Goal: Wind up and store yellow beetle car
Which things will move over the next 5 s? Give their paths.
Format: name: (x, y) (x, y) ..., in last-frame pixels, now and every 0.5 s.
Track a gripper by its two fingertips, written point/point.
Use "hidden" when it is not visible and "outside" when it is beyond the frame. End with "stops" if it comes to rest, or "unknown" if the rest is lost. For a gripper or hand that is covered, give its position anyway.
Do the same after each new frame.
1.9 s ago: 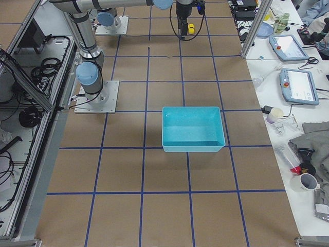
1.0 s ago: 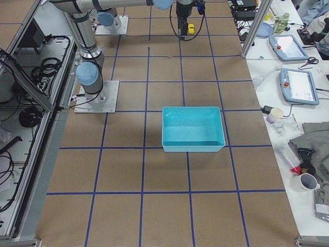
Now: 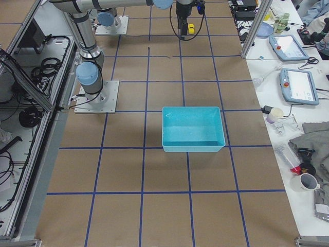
robot's left gripper: outside outside outside outside outside outside outside/(189, 3) (183, 9)/(194, 10) (187, 17)/(197, 18) (186, 23)/(196, 24) (186, 25)/(196, 26)

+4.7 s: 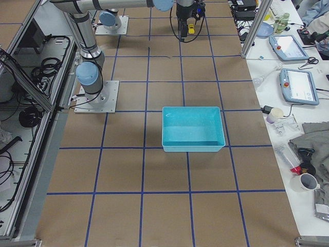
robot's left gripper: (186, 24)/(196, 25) (186, 26)/(196, 27) (187, 27)/(197, 28) (190, 29)/(195, 29) (191, 29)/(196, 29) (191, 29)/(196, 30) (190, 30)/(195, 30) (189, 30)/(194, 31) stops

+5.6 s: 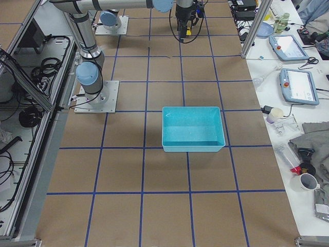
yellow beetle toy car: (188, 31) (188, 30) (187, 29) (187, 28) (187, 26) (187, 29) (187, 33) (187, 52) (187, 71) (188, 84) (188, 86)
robot's left gripper: (187, 31)/(192, 31) (187, 31)/(192, 31) (187, 29)/(192, 29) (186, 27)/(191, 27) (186, 26)/(191, 26) (186, 26)/(191, 26) (185, 21)/(195, 22) (187, 7)/(197, 9) outside outside outside
robot's right gripper: (179, 32)/(181, 42) (179, 32)/(181, 42) (179, 31)/(181, 42) (179, 31)/(181, 42) (179, 32)/(181, 42) (179, 32)/(181, 43) (179, 33)/(180, 43) (179, 32)/(180, 43) (180, 32)/(182, 43) (179, 35)/(180, 45) (178, 44)/(181, 54)

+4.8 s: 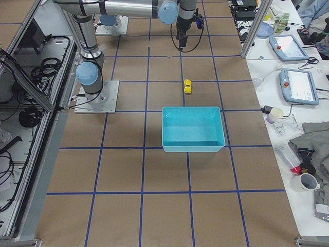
yellow beetle toy car: (188, 86) (188, 86) (188, 86) (188, 86) (188, 86) (188, 86) (188, 86) (190, 85) (194, 83) (195, 91) (193, 110)
robot's right gripper: (178, 40)/(180, 50) (175, 51)/(183, 60) (176, 64)/(189, 67) (177, 73)/(190, 74) (179, 78)/(192, 78) (180, 86)/(193, 85) (181, 85)/(193, 85) (184, 85)/(191, 85) (191, 82)/(197, 81) (194, 89)/(201, 88) (193, 109)/(200, 108)

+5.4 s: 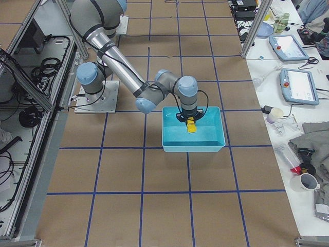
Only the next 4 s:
yellow beetle toy car: (191, 125) (188, 127) (185, 130) (182, 132) stops
robot's right gripper: (186, 123)/(194, 122) (180, 132)/(188, 131) (177, 124)/(192, 124) (177, 97)/(193, 100) (177, 59)/(192, 67) (177, 40)/(188, 49) (180, 39)/(185, 49) (184, 38)/(184, 48) (185, 33)/(185, 43)

